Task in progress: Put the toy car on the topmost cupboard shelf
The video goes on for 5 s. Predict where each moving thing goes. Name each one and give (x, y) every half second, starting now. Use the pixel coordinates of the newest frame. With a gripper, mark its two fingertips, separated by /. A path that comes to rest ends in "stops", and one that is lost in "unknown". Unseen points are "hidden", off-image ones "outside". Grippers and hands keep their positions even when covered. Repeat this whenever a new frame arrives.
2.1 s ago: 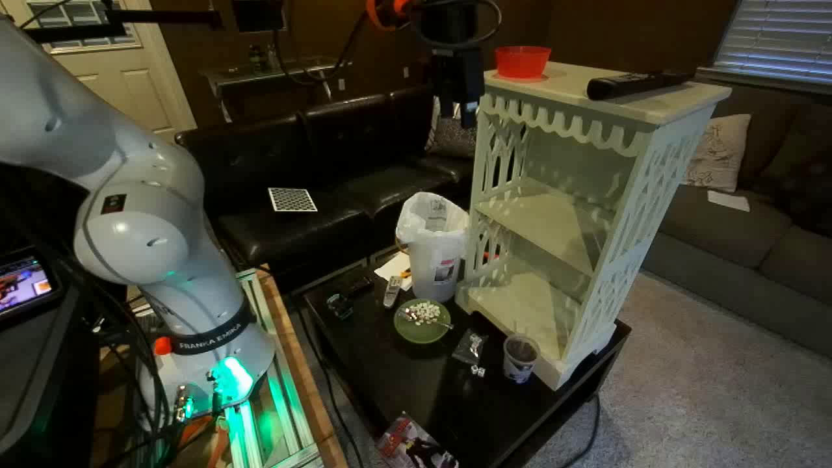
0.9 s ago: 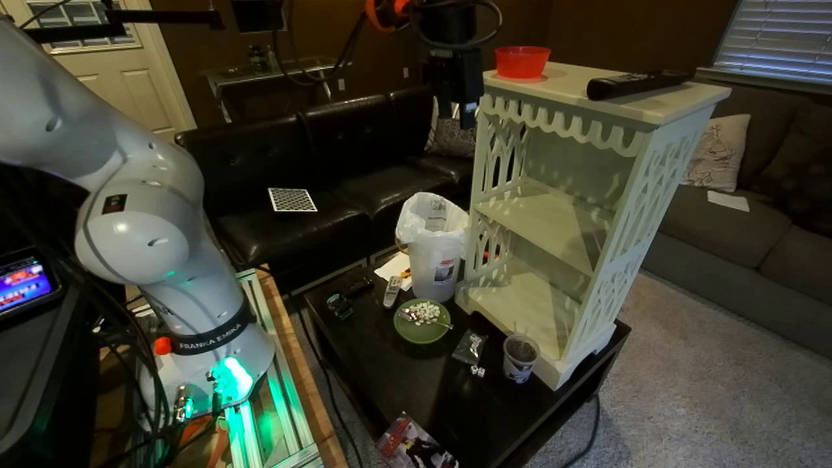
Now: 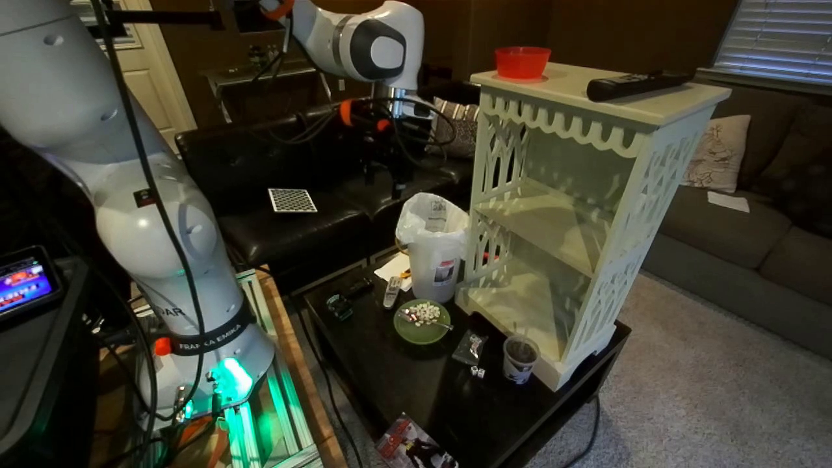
gripper: (398, 198)/(374, 185) (395, 239)/(365, 226) (376, 274)/(347, 262) (376, 277)/(345, 268) (358, 302)/(328, 303) (358, 310)/(330, 312) (359, 309)/(337, 319) (348, 309)/(332, 321) (360, 311)/(344, 323) stops

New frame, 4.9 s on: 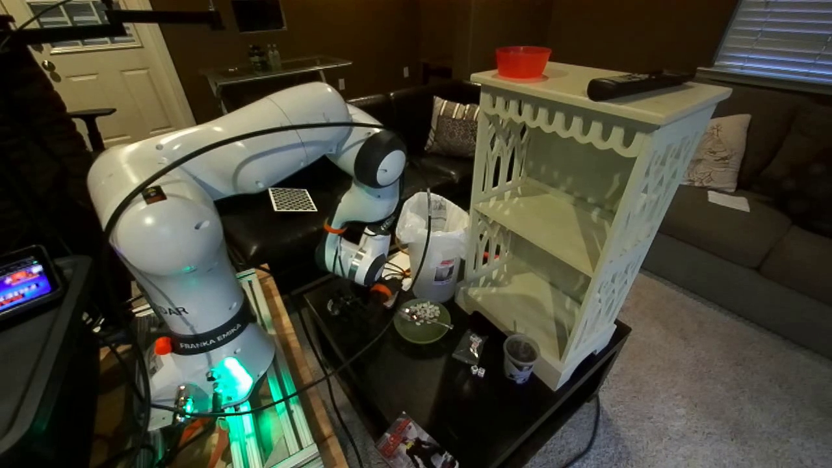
gripper: (363, 311)/(348, 324) (356, 302)/(347, 318) (351, 300)/(346, 317) (348, 293)/(345, 311) (333, 305)/(336, 320) (335, 303)/(338, 317) (351, 290)/(347, 307) (352, 275)/(339, 293) (357, 270)/(340, 287) (368, 288)/(344, 298) (352, 293)/(327, 298)

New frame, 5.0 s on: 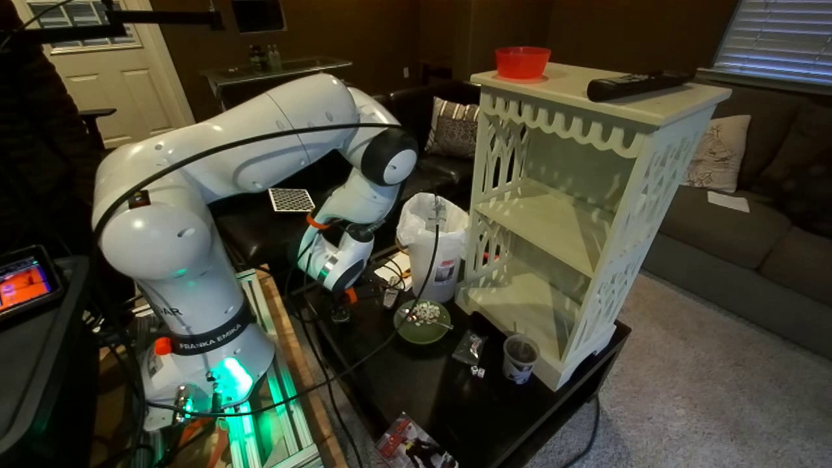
dark toy car: (341, 312) (341, 312) (341, 312) (341, 311) (342, 311) hidden hidden (388, 261) (400, 253) (417, 240) (435, 223)
gripper: (352, 293)/(327, 298) (351, 300)/(326, 303) (357, 304)/(332, 309) (356, 307)/(332, 312) (357, 311)/(339, 314) (366, 299)/(350, 305) (379, 274)/(364, 282) (392, 275)/(375, 282) (401, 269)/(384, 276) (411, 257)/(394, 264) (445, 230)/(427, 235)

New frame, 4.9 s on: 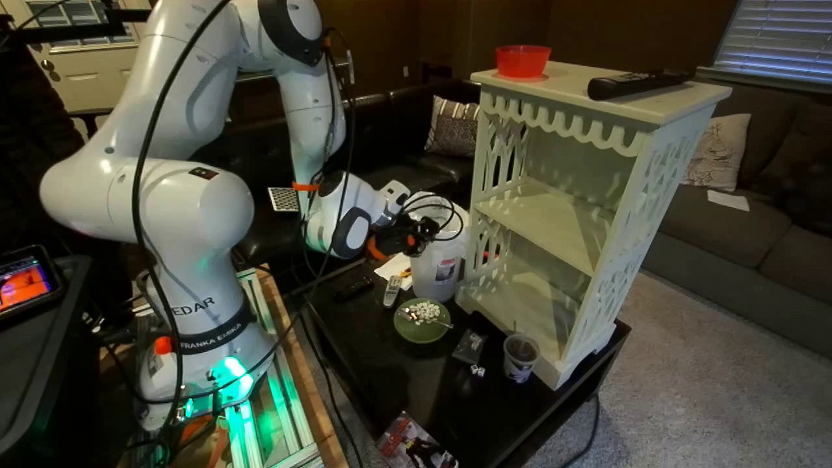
dark toy car: (430, 230) (447, 201) (463, 173) (520, 157) (532, 159) (543, 171) (555, 184) (566, 194) (567, 197) stops
gripper: (435, 239)/(418, 244) (460, 210)/(440, 214) (468, 191)/(448, 195) (530, 164)/(508, 168) (541, 166)/(519, 170) (547, 174)/(525, 175) (562, 182)/(541, 182) (574, 187)/(553, 186) (576, 186)/(556, 186) (582, 182)/(554, 182) (581, 167)/(551, 169)

